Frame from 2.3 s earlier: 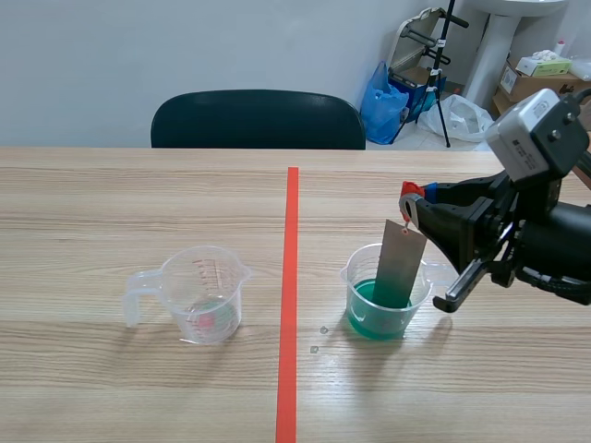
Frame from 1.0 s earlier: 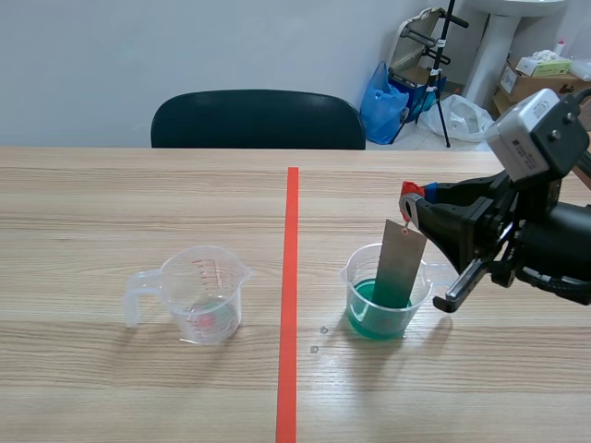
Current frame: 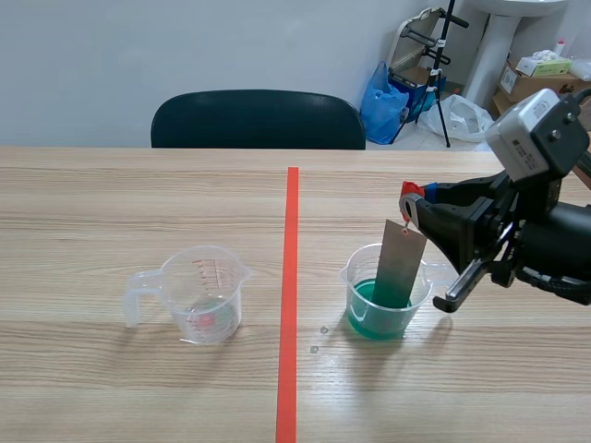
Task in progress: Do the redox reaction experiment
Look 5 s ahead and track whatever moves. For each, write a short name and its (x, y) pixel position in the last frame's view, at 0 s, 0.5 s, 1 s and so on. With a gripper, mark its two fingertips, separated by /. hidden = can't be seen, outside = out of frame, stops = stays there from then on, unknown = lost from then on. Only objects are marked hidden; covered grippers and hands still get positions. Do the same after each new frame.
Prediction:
metal plate with red hanging tab: (397, 265) (391, 244) (401, 201) (417, 195) (423, 199) (425, 199) (425, 192) stops
robot's right gripper: (412, 197)/(413, 196) (421, 161)/(421, 161) (431, 102)/(432, 101) (449, 104)/(450, 103) (453, 104)/(454, 103) (454, 101)/(455, 100) (454, 93)/(456, 92) stops

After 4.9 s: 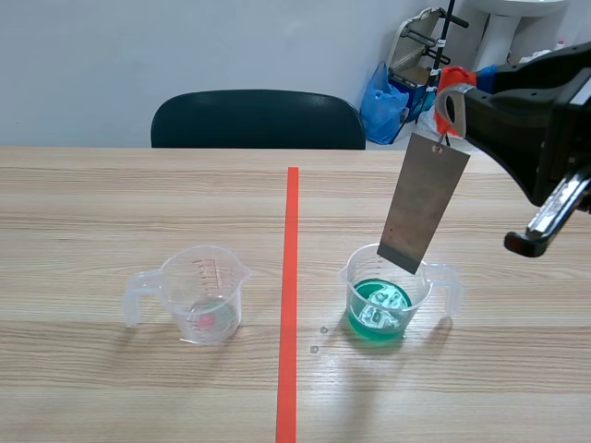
robot's left gripper: outside outside outside outside (57, 261)/(57, 261) (285, 233)/(285, 233) (350, 222)/(350, 222) (355, 221)/(355, 221) (247, 226)/(247, 226) outside outside

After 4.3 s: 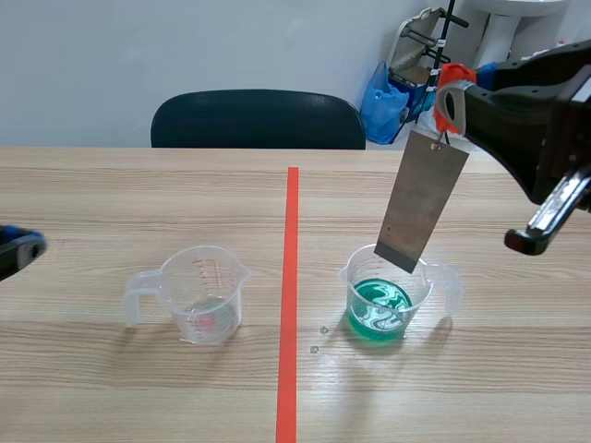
robot's left gripper: (41, 238)/(41, 238) outside outside outside outside stops

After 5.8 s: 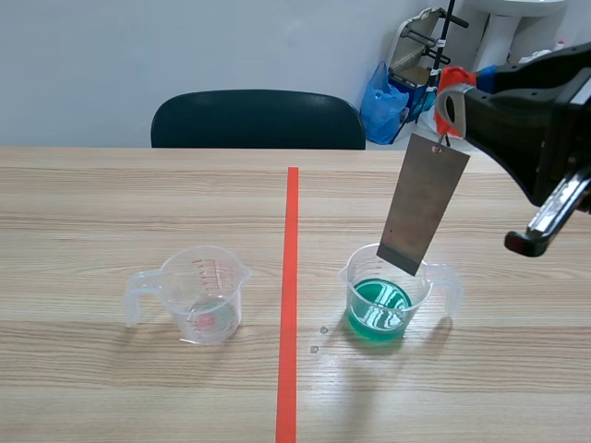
metal plate with red hanging tab: (426, 193) (432, 204) (412, 230) (391, 256) (391, 268) stops
robot's right gripper: (454, 93)/(455, 92) (462, 110)/(463, 109) (435, 145)/(436, 144) (414, 182)/(414, 181) (407, 200)/(408, 199) stops

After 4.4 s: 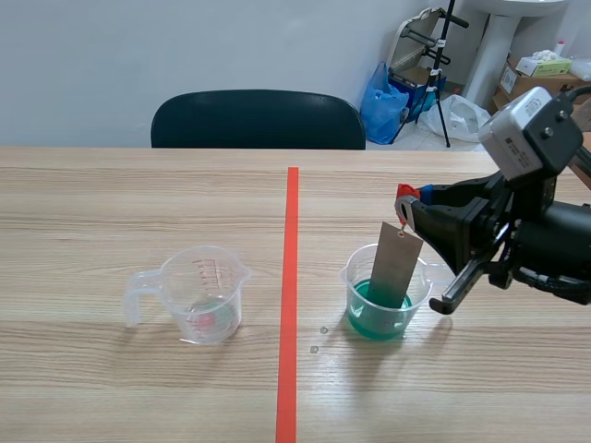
metal plate with red hanging tab: (392, 267) (392, 267) (392, 267) (392, 267) (392, 267) (392, 267) (392, 267) (392, 267) (394, 258) (404, 226) (411, 198)
robot's right gripper: (407, 200)/(408, 199) (407, 200)/(408, 199) (407, 200)/(408, 199) (407, 200)/(408, 199) (407, 200)/(408, 199) (407, 200)/(408, 199) (407, 200)/(408, 199) (407, 200)/(408, 199) (413, 179)/(414, 178) (425, 140)/(425, 139) (432, 104)/(433, 103)

